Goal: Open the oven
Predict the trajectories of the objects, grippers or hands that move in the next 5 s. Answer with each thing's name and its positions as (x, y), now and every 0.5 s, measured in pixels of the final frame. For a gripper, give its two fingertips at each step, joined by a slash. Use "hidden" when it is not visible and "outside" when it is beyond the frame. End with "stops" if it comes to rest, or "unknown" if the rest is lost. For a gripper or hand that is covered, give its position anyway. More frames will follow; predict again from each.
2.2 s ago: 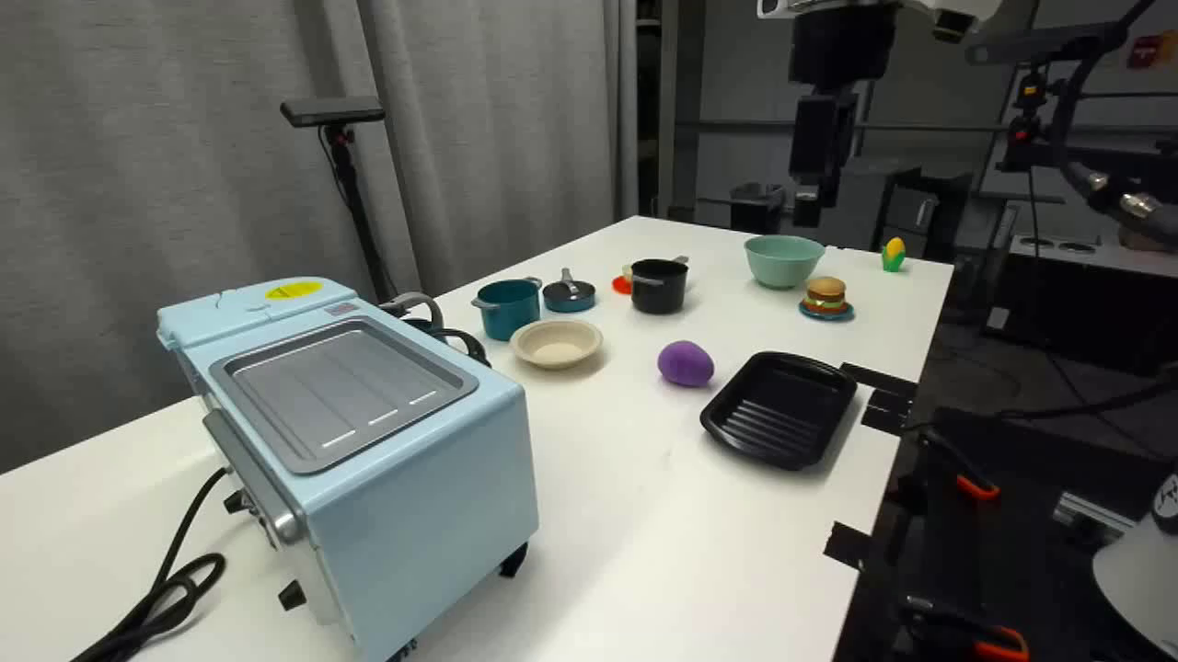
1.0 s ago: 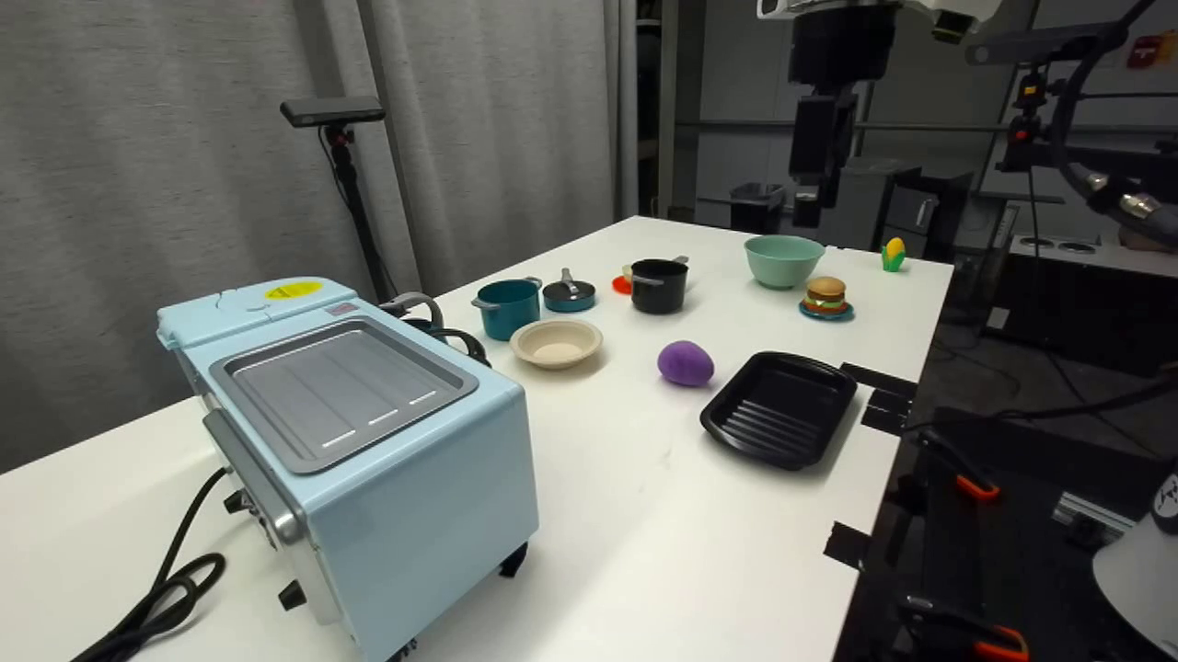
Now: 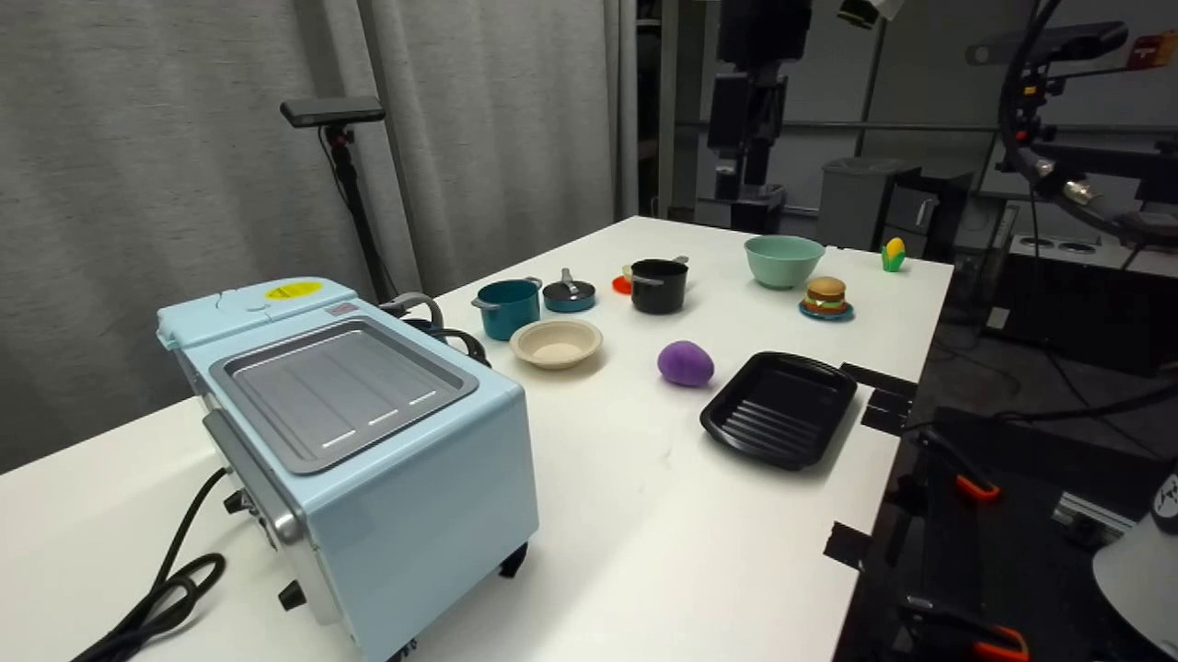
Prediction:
gripper: (753, 182)/(728, 197) (674, 185)/(643, 200) (597, 232)/(561, 251) (583, 233)/(546, 251) (574, 249)/(538, 270) (546, 255)/(508, 277) (518, 282)/(480, 309) (503, 297)/(466, 328) (497, 307)/(461, 340) (508, 317)/(477, 354) (524, 317)/(498, 356)

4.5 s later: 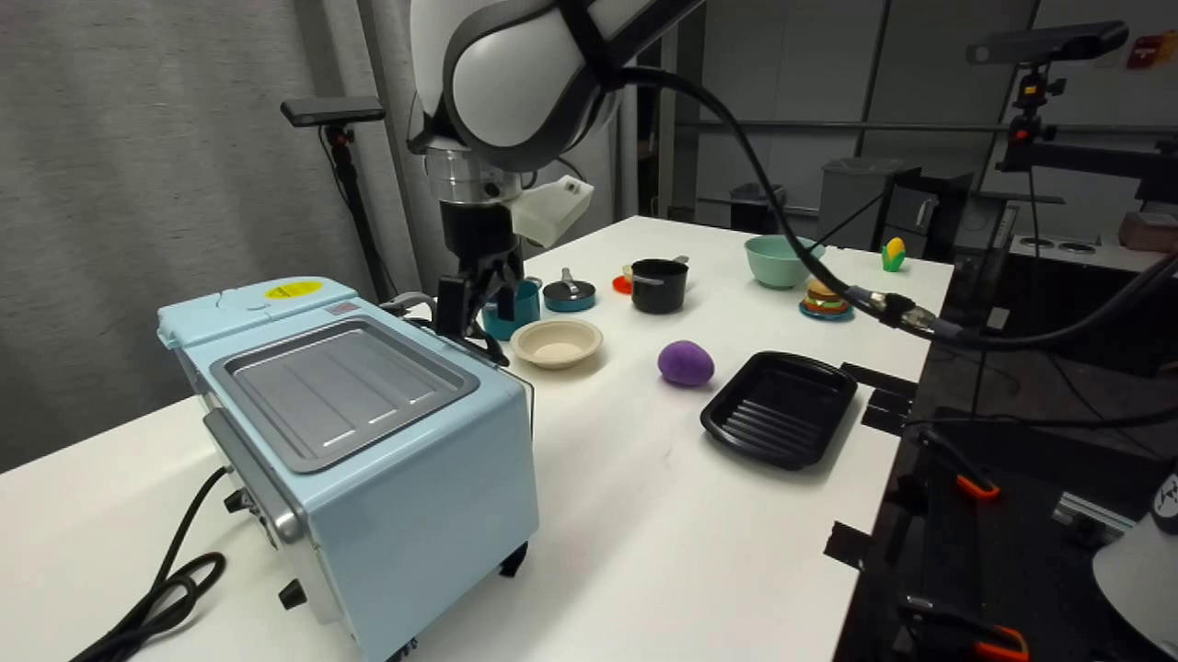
glass oven door with handle: (475, 397) (489, 397) (503, 397) (515, 414) stops
gripper: (507, 317)/(476, 354) (522, 317)/(497, 356) (549, 321)/(532, 365) (572, 346)/(562, 395) (573, 356)/(569, 408) (568, 356)/(564, 409) (539, 349)/(528, 404) (524, 310)/(504, 360) (521, 273)/(495, 317) (539, 237)/(510, 276) (557, 215)/(529, 252)

